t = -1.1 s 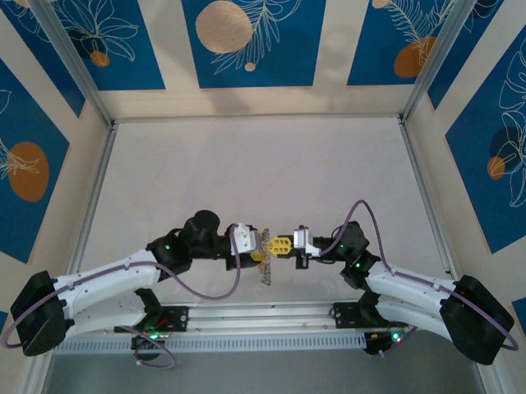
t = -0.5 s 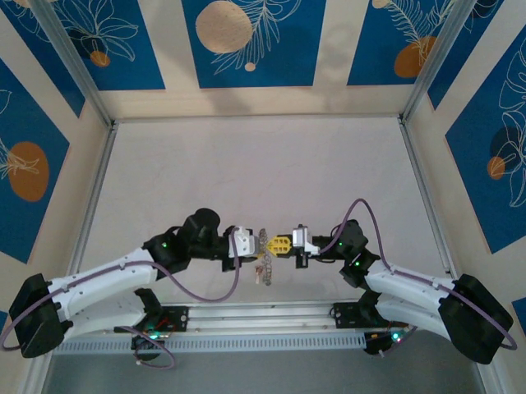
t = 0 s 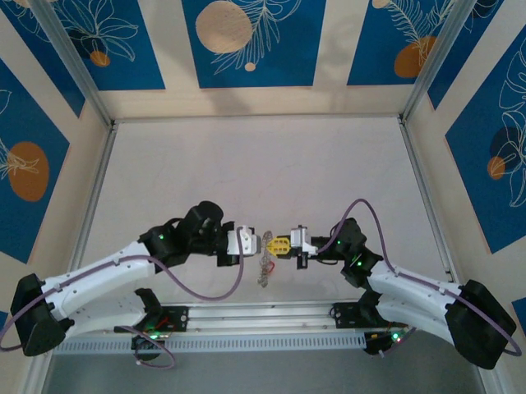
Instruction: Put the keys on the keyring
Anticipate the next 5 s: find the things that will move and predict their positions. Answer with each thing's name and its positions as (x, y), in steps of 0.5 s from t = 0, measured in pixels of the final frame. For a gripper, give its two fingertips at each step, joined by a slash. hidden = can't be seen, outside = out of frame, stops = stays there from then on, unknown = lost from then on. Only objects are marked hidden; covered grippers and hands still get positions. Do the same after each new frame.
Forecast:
metal keyring disc with small rings: (265, 259) (265, 256) (266, 256) (269, 258) (270, 261) (269, 261) (268, 261) (265, 256) (282, 236) (299, 224) (289, 216)
key with red tag: (270, 268) (270, 267) (271, 266) (273, 268) (274, 271) (275, 272) (277, 273) (275, 271) (281, 246) (289, 235) (287, 236)
robot's left gripper: (256, 246)/(256, 246) (255, 242)/(254, 243) (258, 250)/(257, 266) (264, 239)/(265, 259) (269, 249)/(269, 255) (259, 251)/(259, 251) (258, 245)/(258, 245) (253, 239)/(253, 239) (272, 207)/(272, 207) (293, 200)/(293, 200) (282, 193)/(282, 193)
robot's right gripper: (267, 246)/(267, 245) (267, 244)/(267, 243) (268, 243)/(268, 242) (270, 247)/(270, 246) (270, 249)/(270, 248) (271, 248)/(271, 247) (271, 251)/(271, 250) (272, 249)/(274, 240) (294, 216)/(309, 198) (340, 186)/(369, 182) (345, 189)/(373, 187)

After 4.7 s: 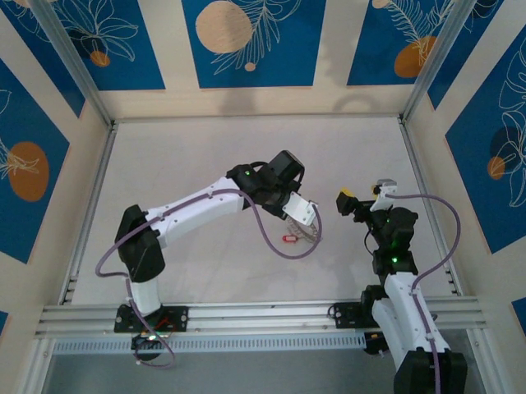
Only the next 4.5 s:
metal keyring disc with small rings: (302, 223) (280, 212) (261, 199) (257, 199) stops
key with red tag: (291, 239) (284, 234) (267, 225) (265, 224) stops
robot's left gripper: (295, 201)/(295, 201) (265, 186)/(265, 186) (238, 183)/(238, 183) (230, 179)/(231, 181) (220, 165)/(224, 174) (169, 165)/(196, 176) (161, 185)/(189, 190) stops
robot's right gripper: (344, 188)/(371, 186) (344, 192)/(371, 191) (345, 188)/(373, 186) (346, 179)/(376, 175) (337, 187)/(364, 183) (327, 199)/(355, 194) (326, 200)/(353, 194) (325, 188)/(352, 183) (325, 189)/(352, 184) (328, 184)/(354, 181)

